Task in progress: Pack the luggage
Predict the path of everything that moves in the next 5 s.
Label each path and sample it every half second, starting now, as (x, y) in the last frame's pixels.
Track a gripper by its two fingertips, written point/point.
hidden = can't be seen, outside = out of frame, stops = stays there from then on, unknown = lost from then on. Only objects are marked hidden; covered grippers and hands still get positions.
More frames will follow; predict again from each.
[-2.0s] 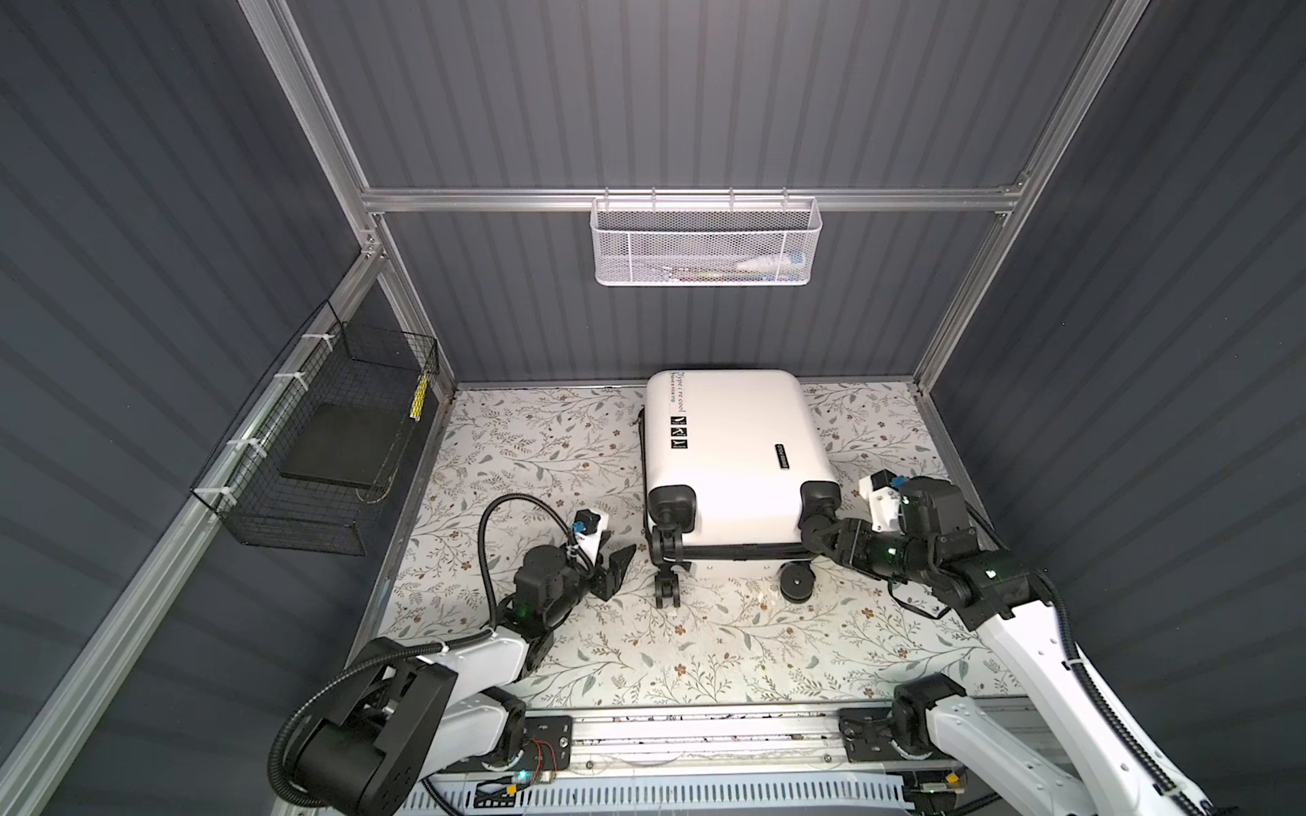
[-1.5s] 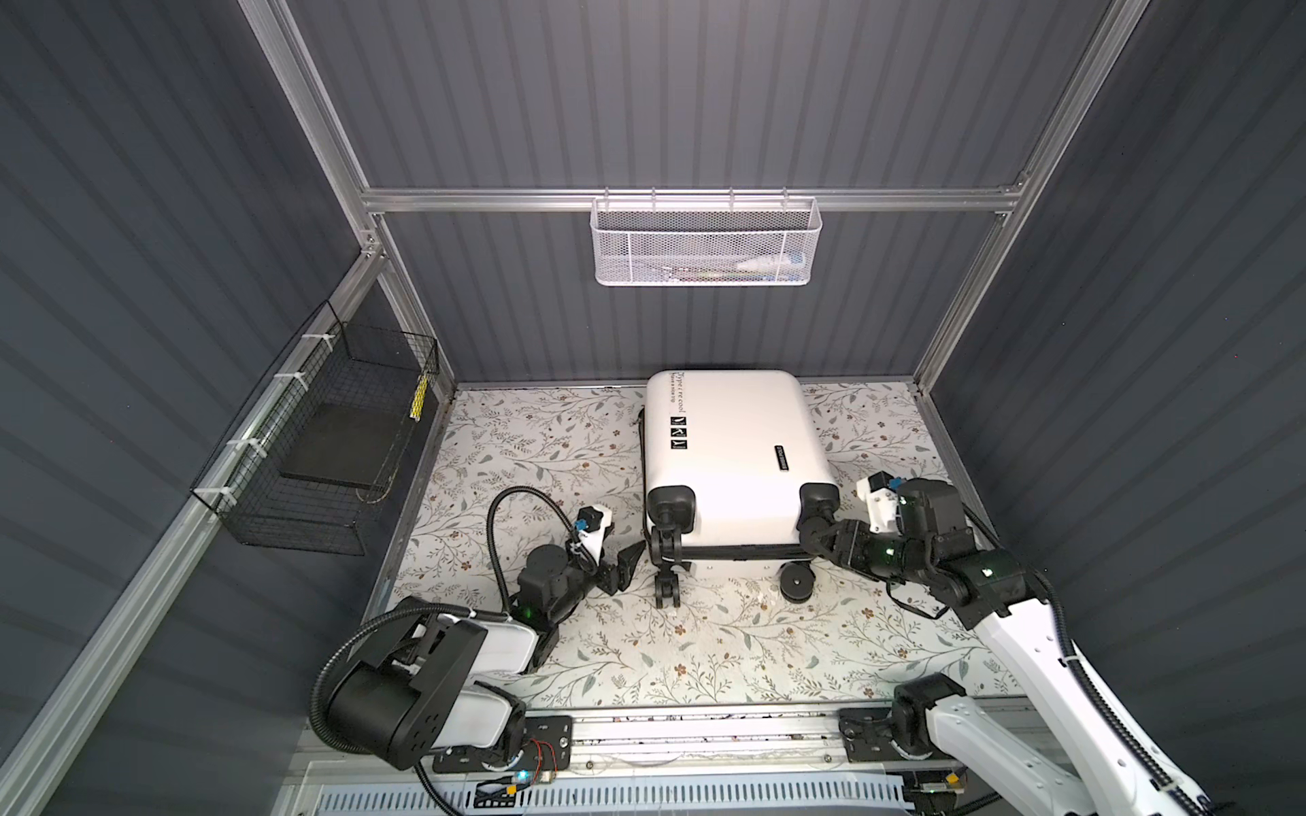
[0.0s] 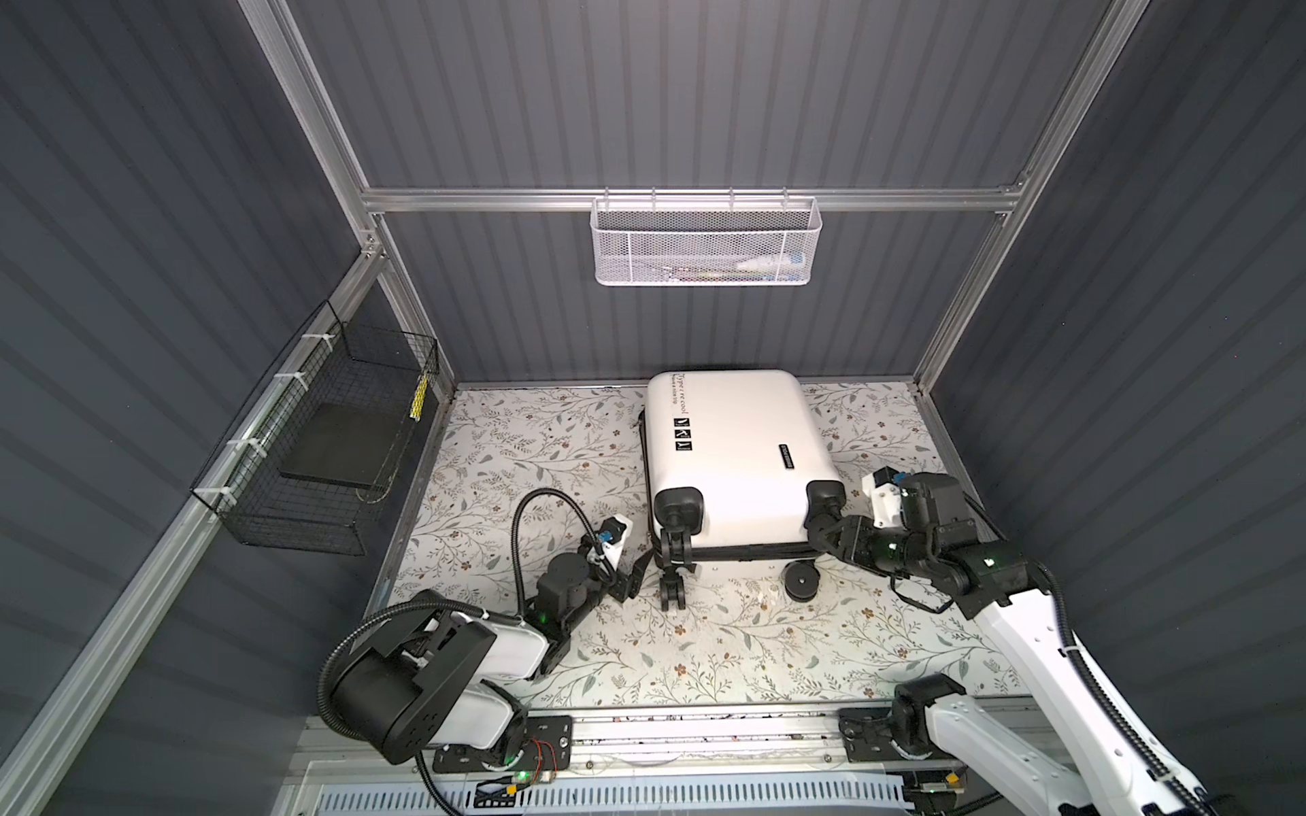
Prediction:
robot's left gripper: (620, 529)/(652, 550) (628, 534)/(659, 559) (642, 530)/(670, 559) (645, 536)/(669, 563) (645, 535)/(667, 559) (651, 535)/(666, 551) (653, 537)/(666, 552) (658, 543)/(665, 553) (662, 549)/(664, 552) (658, 554)/(658, 555) (662, 566)/(662, 567)
robot's right gripper: (819, 533)/(835, 539) (844, 521)/(858, 529) (855, 519)/(868, 527) (840, 538)/(854, 545) stops

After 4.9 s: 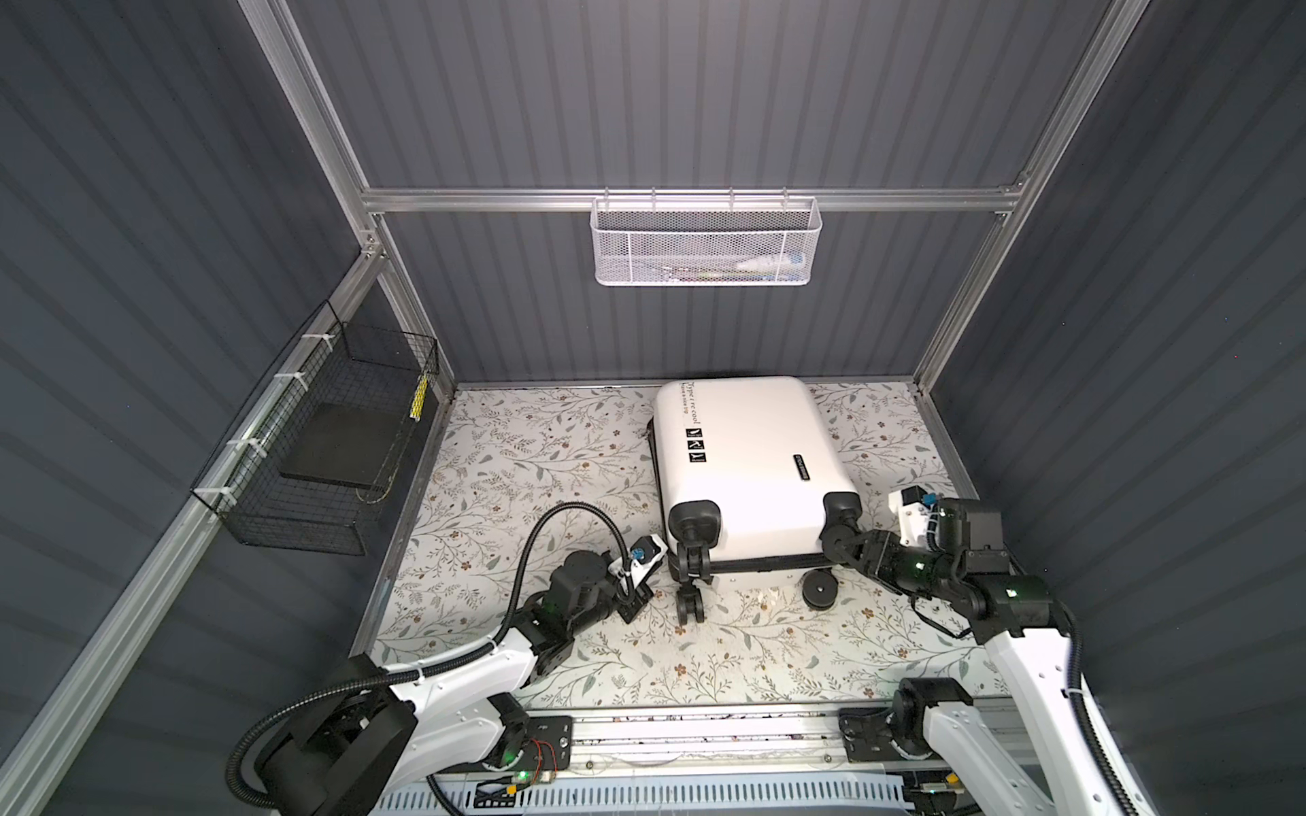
white wheeled suitcase: (749, 479) (747, 482) (745, 485) (744, 487) (743, 489) (741, 492) (739, 496) (737, 496) (731, 490) (713, 476) (693, 461)
robot's left gripper: (660, 563)/(660, 564) (667, 579)/(668, 580) (686, 595)/(687, 596) (703, 596)/(703, 597) (735, 598)/(735, 599) (777, 596)/(777, 597) (808, 594)/(808, 596) (826, 590)/(826, 591) (788, 564)/(819, 624) (694, 477)/(748, 505) (653, 456)/(709, 472)
robot's right gripper: (836, 545)/(849, 552) (836, 545)/(849, 552) (836, 547)/(850, 554) (836, 547)/(849, 554) (832, 551)/(846, 559) (830, 555)/(843, 563) (826, 559)/(839, 567) (823, 561)/(836, 569) (813, 559)/(825, 567) (776, 555)/(788, 563) (732, 524)/(754, 533)

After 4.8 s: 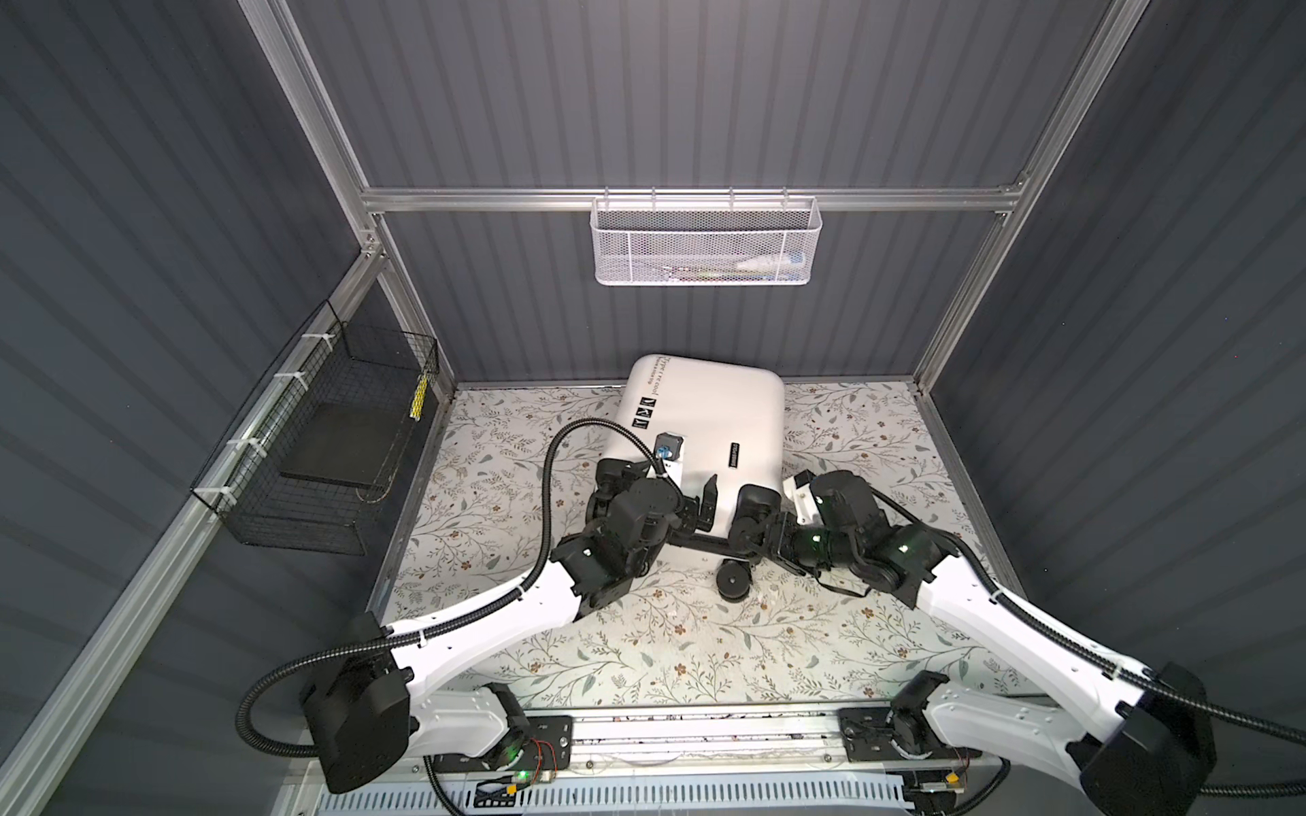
robot's left gripper: (657, 461)/(712, 477) (658, 464)/(713, 482) (702, 506)/(759, 530) (722, 533)/(775, 554) (734, 533)/(778, 549) (732, 523)/(774, 536) (731, 531)/(769, 543) (727, 536)/(759, 547) (719, 533)/(760, 549) stops
robot's right gripper: (740, 537)/(753, 544) (762, 505)/(792, 516) (808, 515)/(835, 531) (806, 528)/(832, 544) (806, 533)/(829, 548) stops

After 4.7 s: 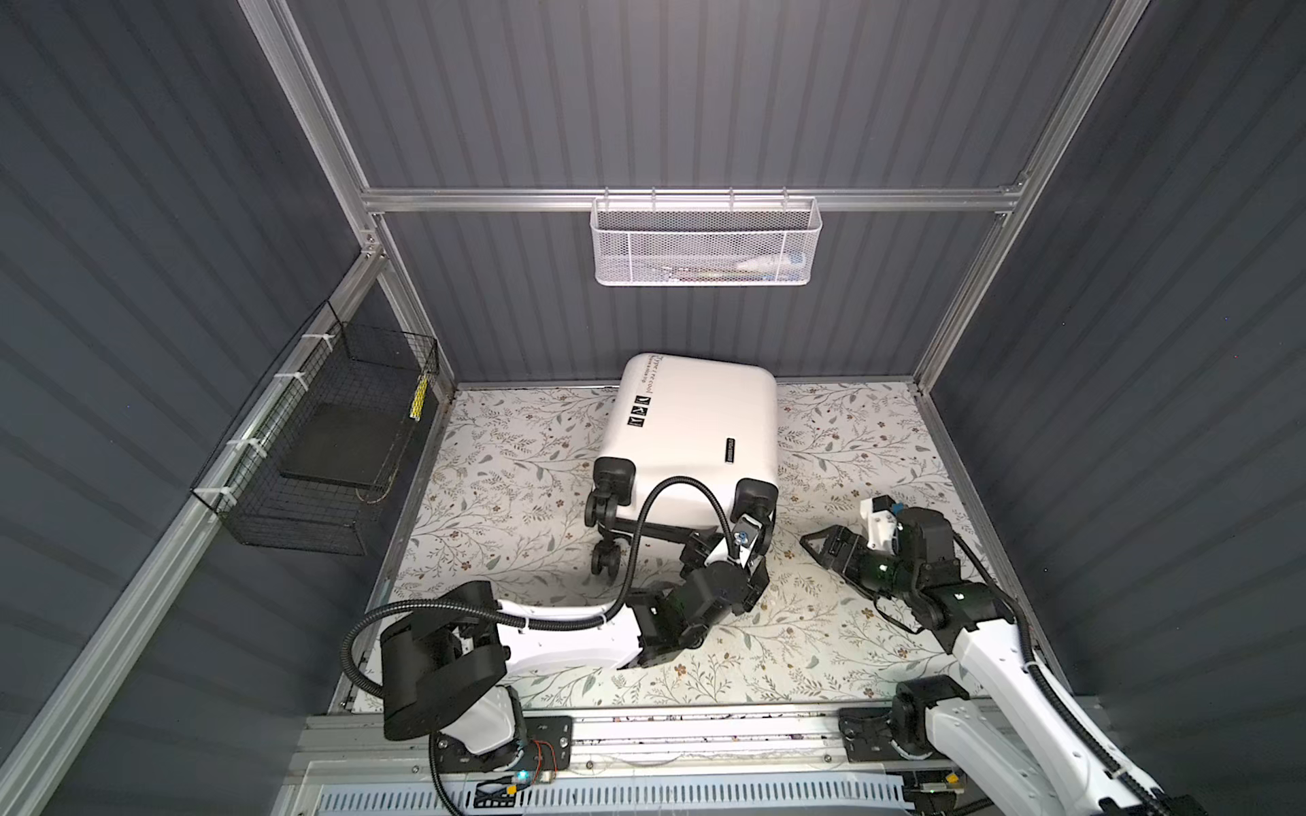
robot's left gripper: (717, 530)/(761, 559) (718, 522)/(768, 550) (726, 523)/(766, 543) (735, 518)/(774, 537) (734, 524)/(772, 544) (741, 527)/(765, 540) stops
robot's right gripper: (802, 538)/(830, 557) (803, 538)/(830, 556) (802, 540)/(828, 558) (800, 544)/(823, 559) (800, 543)/(822, 558) (799, 546)/(821, 560) (784, 560)/(804, 568) (764, 581)/(778, 577) (757, 571)/(771, 564) (746, 571)/(761, 563) (738, 567)/(753, 560)

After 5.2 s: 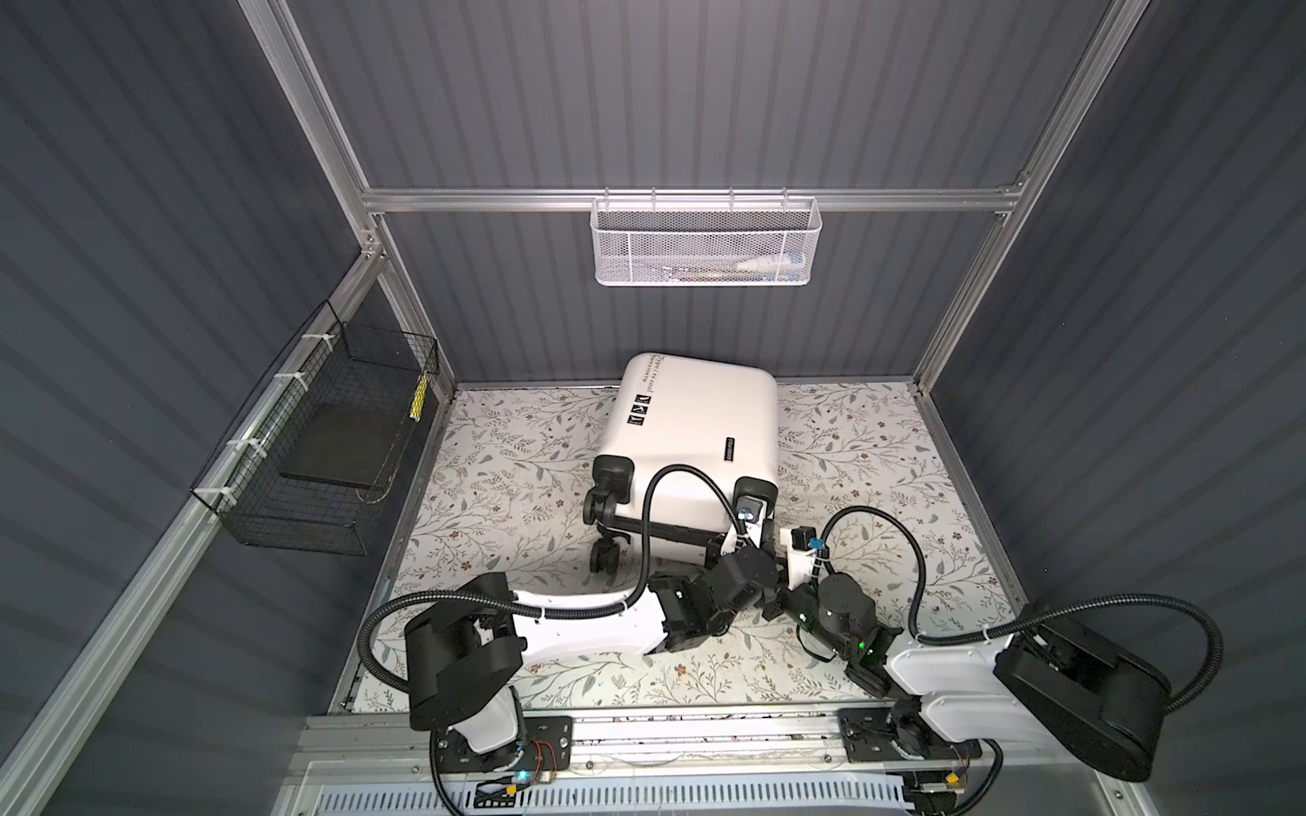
white wheeled suitcase: (688, 459) (688, 459) (688, 459) (688, 459) (688, 459) (691, 458) (706, 452) (718, 449) stops
robot's left gripper: (748, 534)/(773, 542) (748, 534)/(772, 543) (747, 534)/(772, 543) (747, 534)/(772, 543) (747, 533)/(772, 542) (748, 533)/(773, 542) (769, 527)/(794, 537) stops
robot's right gripper: (737, 561)/(752, 554) (737, 558)/(747, 554) (739, 557)/(740, 557) (741, 558)/(741, 558) (768, 551)/(768, 551) (764, 557)/(779, 554) (764, 559)/(794, 554) (763, 555)/(795, 554) (758, 541)/(789, 542) (767, 542)/(776, 542) (775, 541)/(775, 541)

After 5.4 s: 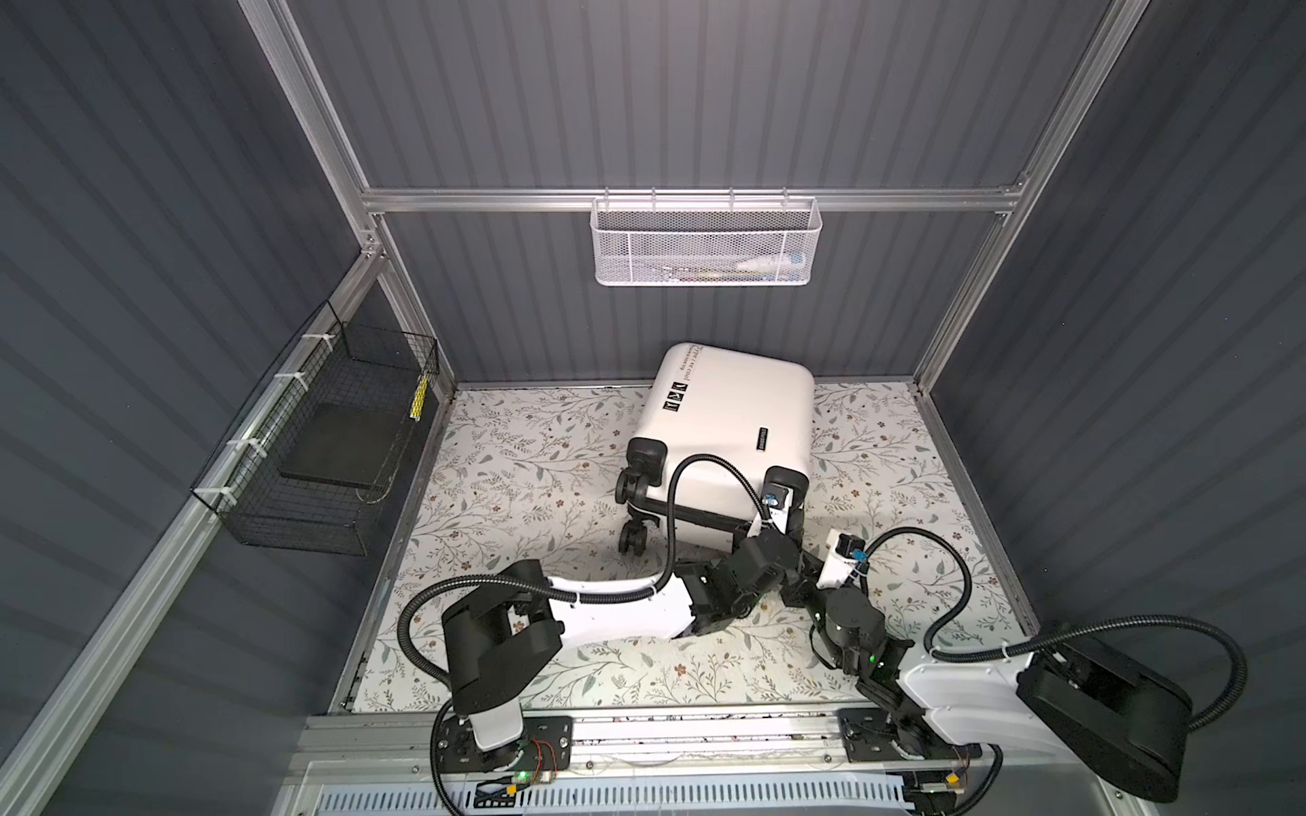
white wheeled suitcase: (722, 449) (722, 449) (722, 449) (722, 449) (722, 449) (690, 450) (655, 451) stops
robot's left gripper: (779, 524)/(803, 533) (776, 524)/(817, 541) (701, 464)/(761, 481) (596, 416)/(650, 417) (618, 449)/(667, 453) (615, 478)/(662, 481) (595, 503)/(643, 501) (585, 456)/(638, 452) (700, 501)/(758, 507) (733, 499)/(784, 499) (726, 506)/(777, 505)
robot's right gripper: (792, 545)/(792, 545) (830, 536)/(848, 544) (850, 478)/(878, 498) (842, 421)/(866, 442) (826, 431)/(850, 449) (793, 432)/(818, 444) (742, 432)/(768, 440) (795, 448)/(824, 460) (798, 514)/(825, 525) (794, 537)/(820, 548) (791, 537)/(816, 545)

